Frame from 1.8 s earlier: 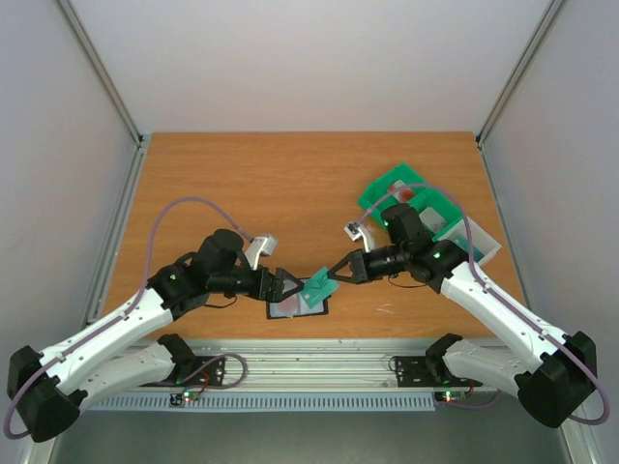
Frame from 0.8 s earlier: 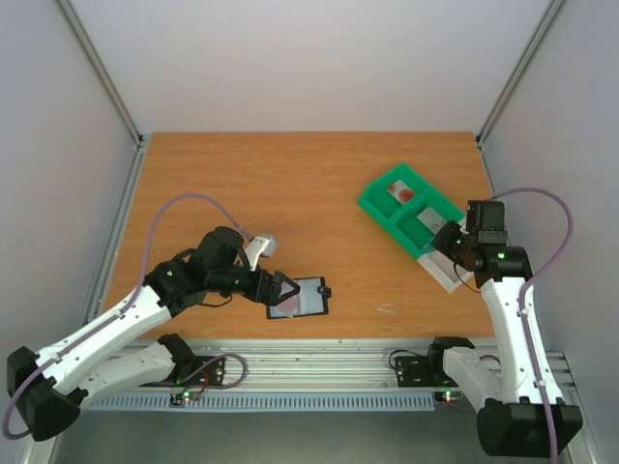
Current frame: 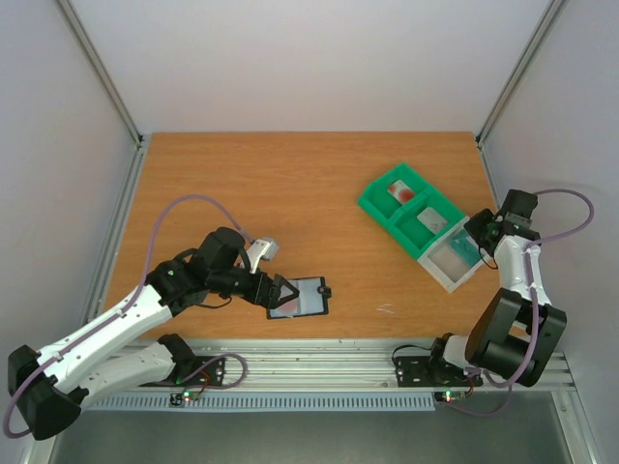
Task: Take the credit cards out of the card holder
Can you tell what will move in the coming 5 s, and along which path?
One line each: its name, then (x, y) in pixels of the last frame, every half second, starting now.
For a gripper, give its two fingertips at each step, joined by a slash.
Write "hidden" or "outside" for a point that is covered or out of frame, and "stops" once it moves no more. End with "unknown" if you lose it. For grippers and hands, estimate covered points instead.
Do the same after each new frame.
robot's left gripper: (273, 285)/(297, 296) (273, 285)/(297, 297) (273, 286)/(297, 297) (271, 285)/(295, 297) (268, 284)/(293, 296) (263, 283)/(290, 295) (262, 286)/(289, 294) (271, 293)/(294, 293) (270, 292)/(291, 285) (268, 297)/(288, 286) (270, 291)/(288, 279)
robot's right gripper: (476, 229)/(476, 229) (470, 229)/(470, 229) (476, 237)/(478, 238) (478, 243)/(480, 244) (479, 244)/(483, 246) (478, 235)/(488, 239) (441, 220)/(451, 224) (382, 243)/(392, 245) (326, 265)/(335, 265) (302, 287)/(309, 286) (294, 289)/(300, 288)

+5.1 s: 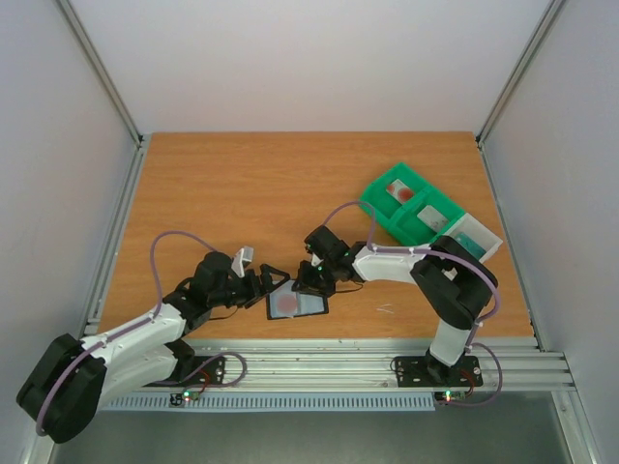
robot's left gripper: (271, 289)/(289, 278) (273, 290)/(290, 278) (272, 292)/(290, 280) (272, 293)/(290, 281) (272, 293)/(291, 281) (278, 290)/(295, 278) (283, 289)/(297, 275) (294, 294)/(309, 281) (304, 284)/(316, 273) (270, 278)/(278, 275) (265, 300)/(265, 300)
robot's right gripper: (293, 291)/(299, 290) (296, 292)/(297, 292) (296, 292)/(296, 292) (294, 292)/(294, 292) (294, 292)/(294, 292) (292, 292)/(293, 292) (294, 291)/(298, 291) (313, 286)/(320, 285) (327, 290)/(335, 288) (310, 297)/(318, 295) (292, 292)/(298, 290)

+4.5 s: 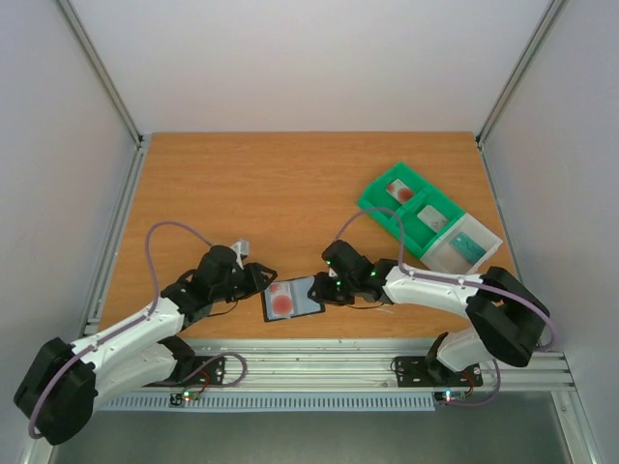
white card with red circles: (281, 300) (281, 300) (281, 300) (281, 300) (281, 300) (281, 299) (283, 297) (288, 295) (293, 293) (299, 291) (306, 288)
robot's left gripper: (269, 279)/(276, 276) (265, 300)/(265, 300) (271, 298)/(271, 298) (274, 297)/(274, 297) (273, 297)/(273, 297) (269, 299)/(270, 299) (272, 296)/(272, 296) (275, 294)/(275, 294) (275, 294)/(275, 294) (273, 294)/(277, 292) (264, 292)/(278, 286)
robot's right gripper: (309, 297)/(317, 295) (292, 292)/(297, 290) (291, 296)/(295, 295) (290, 296)/(293, 295) (289, 296)/(292, 295) (289, 296)/(292, 295) (291, 295)/(293, 295) (298, 290)/(298, 290) (303, 289)/(303, 289) (310, 288)/(310, 288) (314, 283)/(314, 283)

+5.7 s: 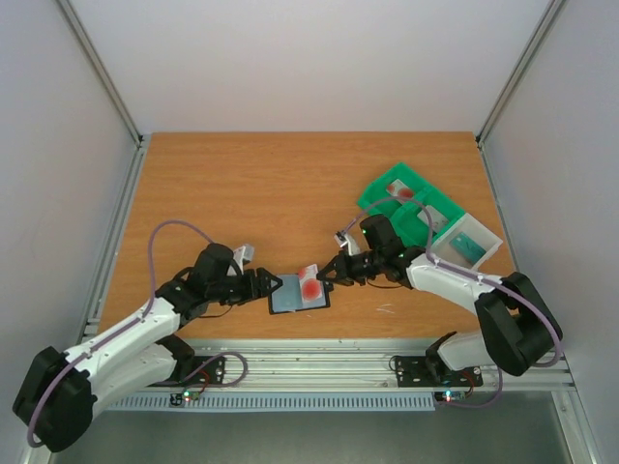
white card with red circles: (309, 283) (305, 290) (304, 292) (305, 292) (305, 284) (306, 267) (311, 251) (315, 235) (318, 230) (323, 227) (328, 222)
robot's left gripper: (265, 289)/(281, 284) (274, 289)/(288, 285) (284, 285)/(293, 282) (294, 277)/(294, 277) (296, 273)/(296, 273) (292, 248)/(292, 248) (294, 223)/(294, 223) (298, 221)/(298, 221) (299, 223)/(299, 223) (299, 239)/(300, 224) (298, 241)/(304, 228)
robot's right gripper: (318, 277)/(318, 277) (315, 282)/(315, 282) (313, 283)/(313, 283) (313, 285)/(313, 285) (316, 281)/(319, 277) (327, 263)/(336, 263) (317, 259)/(328, 260) (316, 244)/(323, 244) (319, 245)/(319, 245) (328, 248)/(328, 248) (330, 239)/(330, 239)

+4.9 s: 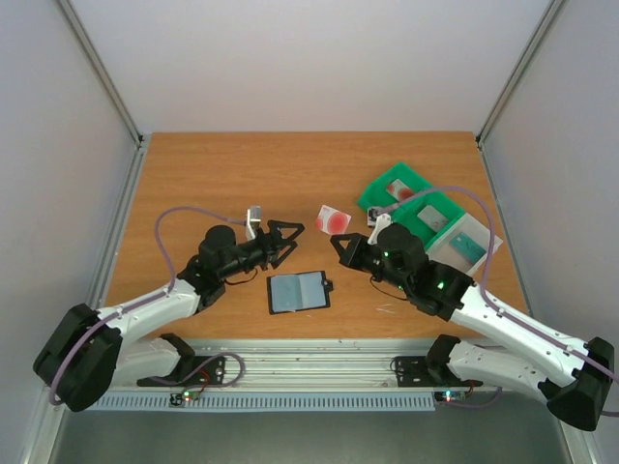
white card with red circles: (333, 220) (317, 226) (323, 230) (322, 232) (323, 231) (339, 212) (375, 197) (395, 192) stops
robot's left gripper: (296, 243)/(303, 228) (309, 230)/(309, 229) (316, 231)/(316, 231) (315, 232)/(315, 232) (312, 243)/(309, 235) (298, 252)/(302, 239) (250, 241)/(275, 241) (235, 247)/(264, 252) (231, 249)/(262, 254) stops
robot's right gripper: (334, 239)/(334, 239) (316, 244)/(317, 244) (326, 250)/(335, 249) (331, 244)/(335, 244) (329, 243)/(329, 243) (347, 223)/(347, 223) (379, 202)/(379, 202) (400, 199)/(400, 199) (402, 195)/(402, 195) (400, 192)/(400, 192) (406, 189)/(406, 189)

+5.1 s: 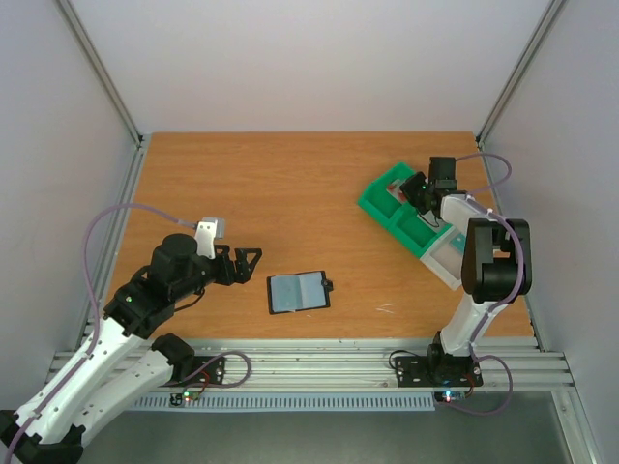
robot's left gripper: (230, 249)/(260, 254) (229, 249)/(260, 254) (227, 250)/(259, 255) (228, 252)/(260, 257) (232, 258)/(265, 261) (248, 270)/(277, 271) (263, 286)/(288, 282) (273, 284)/(296, 277) stops
robot's right gripper: (406, 189)/(406, 189) (405, 187)/(406, 188) (405, 186)/(409, 188) (406, 185)/(412, 190) (407, 183)/(415, 189) (370, 203)/(381, 206) (343, 257)/(354, 257) (326, 278)/(336, 277) (325, 289)/(334, 288) (318, 294)/(327, 292) (318, 294)/(326, 292)

